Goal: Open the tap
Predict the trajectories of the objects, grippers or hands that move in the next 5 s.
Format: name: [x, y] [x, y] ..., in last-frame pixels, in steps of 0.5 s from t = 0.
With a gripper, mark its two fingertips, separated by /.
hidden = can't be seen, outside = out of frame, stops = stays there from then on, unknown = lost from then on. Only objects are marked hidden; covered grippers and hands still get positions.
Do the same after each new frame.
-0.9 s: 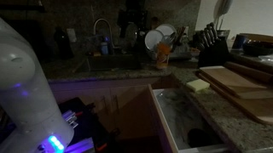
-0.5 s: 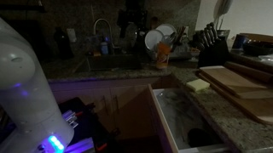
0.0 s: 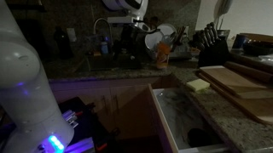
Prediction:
black two-finger gripper: [115, 60]/[133, 61] [108, 73]/[123, 73] [110, 68]/[125, 65] [114, 60]/[128, 56] [115, 57]/[130, 53] [111, 65]/[126, 64] [109, 66]/[123, 65] [108, 58]/[121, 56] [113, 54]/[124, 50] [117, 53]/[129, 52] [117, 54]/[129, 54]

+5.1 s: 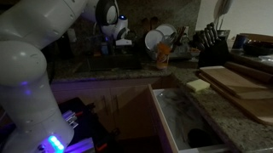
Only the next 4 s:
black two-finger gripper: [117, 54]/[129, 54] [120, 58]/[131, 58] [120, 56]/[131, 55] [120, 54]/[130, 51] [122, 52]/[131, 47] [122, 51]/[132, 48] [120, 49]/[131, 49] [119, 49]/[131, 49] [124, 50]/[135, 49]

